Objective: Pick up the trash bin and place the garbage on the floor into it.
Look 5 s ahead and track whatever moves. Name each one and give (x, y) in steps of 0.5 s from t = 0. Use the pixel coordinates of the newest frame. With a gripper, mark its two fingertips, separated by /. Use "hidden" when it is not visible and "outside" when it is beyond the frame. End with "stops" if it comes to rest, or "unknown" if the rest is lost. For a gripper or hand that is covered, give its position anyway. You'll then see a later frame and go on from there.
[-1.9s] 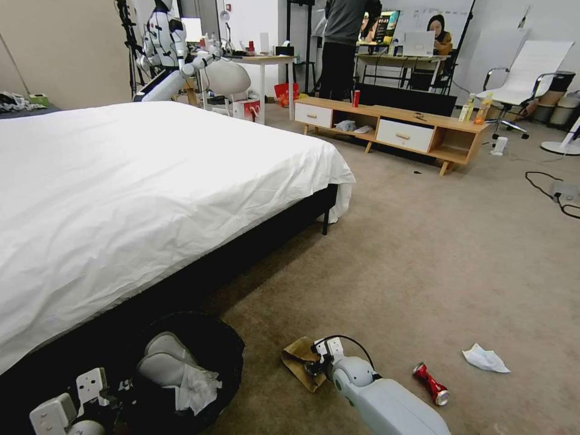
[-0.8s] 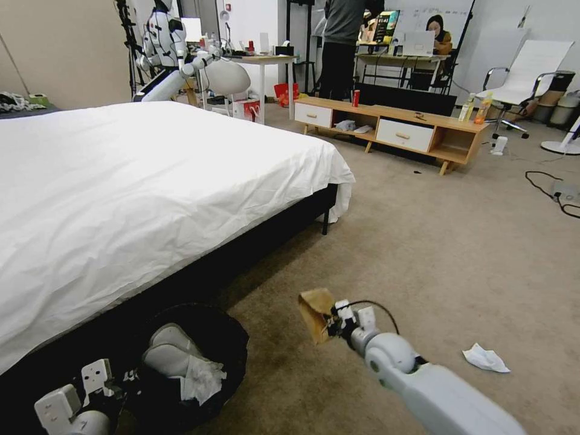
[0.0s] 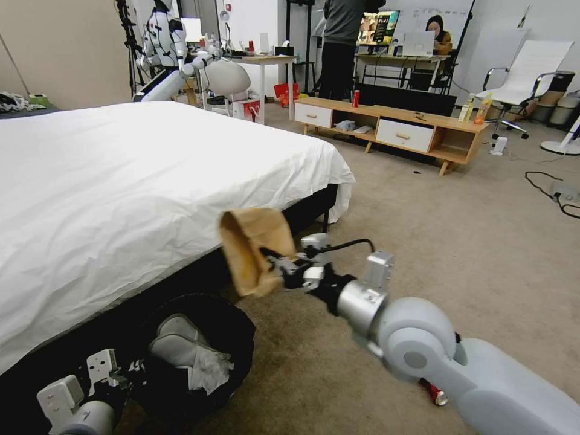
black trash bin: (194, 357) (193, 354) (194, 354) (195, 356) (197, 357) (198, 358) (197, 358) (194, 359) (186, 362) (186, 366) (191, 367)
brown paper bag: (256, 250) (189, 301) (198, 342) (198, 343) (198, 345) (202, 353) (205, 362) (203, 363) (196, 366) (197, 370) (202, 372)
robot's left gripper: (143, 356)/(144, 356) (143, 354)/(144, 354) (145, 353)/(146, 353) (147, 354)/(148, 354) (148, 355)/(149, 355) (149, 355)/(150, 355) (148, 356)/(149, 356) (146, 357)/(147, 356) (134, 361)/(135, 360) (131, 367)/(132, 366) (139, 365)/(140, 364)
robot's right gripper: (252, 255)/(252, 255) (202, 304)/(201, 304) (210, 341)/(210, 342) (219, 350)/(219, 350) (215, 347)/(215, 347) (220, 338)/(202, 348) (233, 320)/(196, 339) (262, 242)/(223, 254) (377, 157)/(335, 162) (492, 174)/(432, 180) (533, 237)/(463, 235)

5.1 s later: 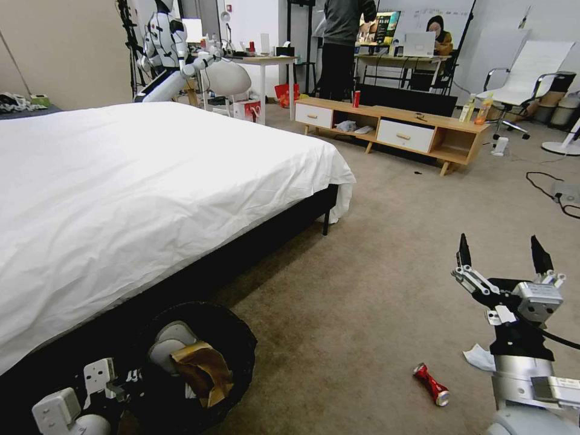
crushed red can: (431, 384) (409, 373) (381, 361) (332, 346) (317, 343) (316, 343) (316, 343) (316, 343) (318, 357) (319, 365) (319, 365)
plastic bottle with green cap: hidden hidden (429, 408) (379, 380) (365, 373) (363, 372) (363, 372) (363, 374) (368, 390) (371, 400) (371, 400)
robot's right gripper: (534, 244)/(464, 240) (529, 257)/(461, 250) (525, 257)/(459, 250) (519, 259)/(454, 253) (499, 262)/(438, 257) (487, 262)/(429, 258) (486, 262)/(428, 259) (487, 265)/(429, 262) (488, 265)/(429, 262) (484, 266)/(426, 263) (473, 259)/(417, 257)

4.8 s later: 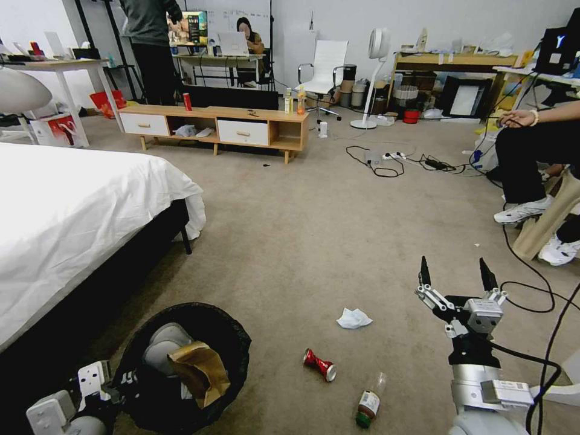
robot's left gripper: (135, 366)/(136, 366) (135, 364)/(136, 364) (142, 364)/(143, 363) (146, 365)/(147, 365) (143, 368)/(144, 367) (143, 368)/(144, 368) (143, 368)/(144, 367) (143, 369)/(144, 369) stops
robot's right gripper: (481, 265)/(424, 262) (452, 241)/(402, 239) (375, 261)/(336, 264) (337, 321)/(304, 330) (339, 339)/(310, 354) (338, 349)/(311, 365) (328, 351)/(302, 368) (326, 356)/(302, 372) (329, 362)/(306, 378) (325, 367)/(312, 375) (328, 371)/(321, 375)

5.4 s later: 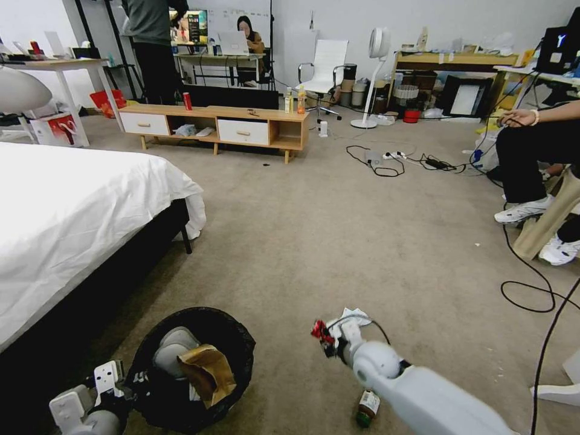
black trash bin: (191, 370) (192, 364) (193, 358) (192, 354) (192, 353) (193, 354) (194, 355) (194, 356) (191, 358) (184, 362) (185, 365)
brown paper bag: (208, 373) (208, 367) (208, 361) (208, 358) (208, 357) (208, 358) (209, 359) (209, 360) (206, 362) (200, 366) (201, 368)
crushed red can: (327, 337) (274, 315) (221, 293) (191, 310) (190, 337) (197, 354) (192, 376) (189, 387) (187, 388) (180, 392) (181, 395)
robot's left gripper: (146, 368)/(147, 367) (145, 359)/(146, 359) (147, 354)/(148, 353) (147, 351)/(148, 350) (148, 350)/(149, 350) (148, 350)/(149, 350) (149, 351)/(150, 351) (148, 353)/(149, 352) (146, 355)/(147, 354) (132, 363)/(133, 362) (136, 361)/(137, 360)
robot's right gripper: (329, 337)/(321, 340) (299, 270)/(290, 273) (223, 272)/(212, 277) (191, 320)/(178, 328) (196, 345)/(184, 352) (210, 352)/(197, 360) (225, 345)/(193, 367) (230, 300)/(190, 322) (289, 184)/(247, 192) (434, 139)/(388, 139) (516, 198)/(453, 200)

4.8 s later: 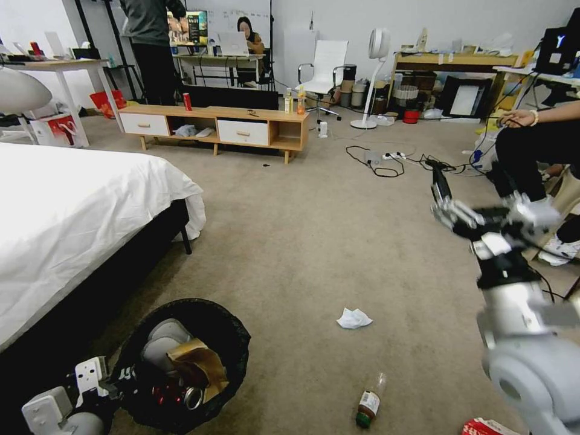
plastic bottle with green cap: (371, 400) (371, 400) (369, 399) (355, 395) (327, 387) (310, 384) stops
robot's right gripper: (496, 169)/(437, 172) (527, 228)/(460, 226) (522, 244)/(456, 240) (520, 244)/(453, 241) (508, 246)/(445, 243) (498, 248)/(436, 246) (479, 247)/(421, 246) (420, 243)/(375, 239) (363, 287)/(328, 278) (352, 348)/(318, 335) (336, 375)/(305, 363)

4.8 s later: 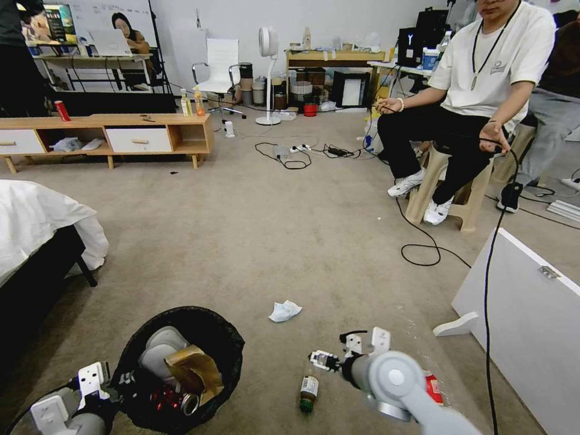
black trash bin: (178, 370) (178, 371) (179, 372) (180, 373) (180, 373) (182, 374) (183, 374) (184, 372) (188, 368) (191, 363) (191, 363)
brown paper bag: (194, 374) (194, 376) (195, 378) (195, 378) (196, 379) (197, 379) (198, 378) (200, 377) (204, 372) (208, 368) (207, 367)
crushed red can: (175, 401) (175, 403) (175, 404) (175, 405) (176, 405) (177, 405) (178, 405) (180, 403) (183, 399) (187, 395) (187, 394)
plastic bottle with green cap: (310, 384) (310, 384) (310, 384) (310, 384) (310, 384) (310, 385) (310, 387) (296, 364) (262, 308) (228, 252) (212, 283)
robot's left gripper: (131, 369)/(132, 369) (131, 371)/(132, 371) (133, 372)/(134, 372) (133, 372)/(134, 372) (134, 373)/(135, 373) (134, 373)/(135, 373) (136, 373)/(137, 373) (140, 370)/(141, 369) (144, 362)/(145, 361) stops
robot's right gripper: (340, 372)/(308, 360) (331, 375)/(300, 362) (325, 377)/(296, 365) (327, 381)/(298, 371) (327, 384)/(300, 375) (319, 384)/(300, 379) (313, 386)/(305, 385) (319, 340)/(311, 339) (316, 267)/(307, 266) (233, 239)/(222, 242) (204, 272)/(193, 279)

